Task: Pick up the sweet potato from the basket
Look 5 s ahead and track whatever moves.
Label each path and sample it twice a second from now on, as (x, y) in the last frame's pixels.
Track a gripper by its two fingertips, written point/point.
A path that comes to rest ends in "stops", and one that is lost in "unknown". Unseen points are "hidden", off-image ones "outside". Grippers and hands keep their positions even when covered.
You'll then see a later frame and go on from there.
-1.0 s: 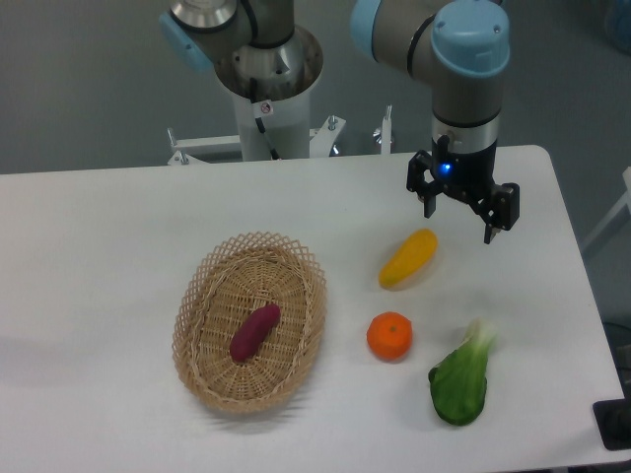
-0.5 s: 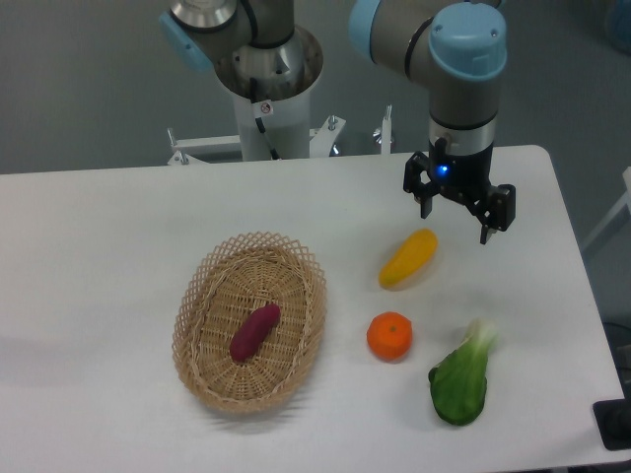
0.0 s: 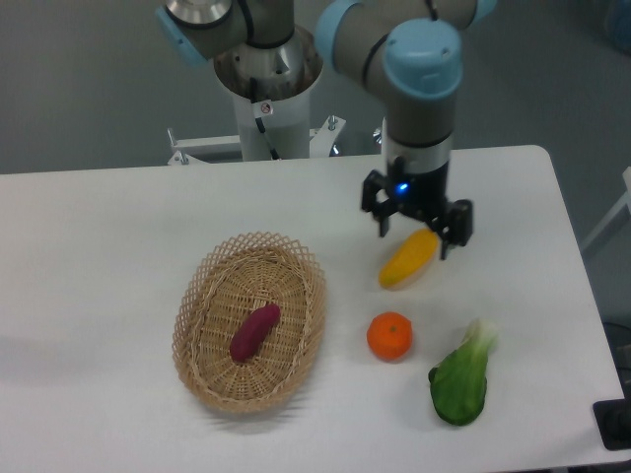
purple sweet potato: (254, 332) (254, 332) (254, 332) (254, 332) (254, 332) (254, 332) (253, 333) (258, 333) (315, 322) (414, 289) (473, 264)
gripper: (442, 254)/(385, 234) (354, 290)/(299, 275) (292, 326)/(242, 306) (275, 332)/(228, 312) (276, 336)/(229, 316) (276, 336)/(235, 319) (265, 333)/(248, 326) (264, 334)/(250, 328) (323, 323)/(308, 315) (435, 285)/(418, 277) (491, 262)/(473, 253)

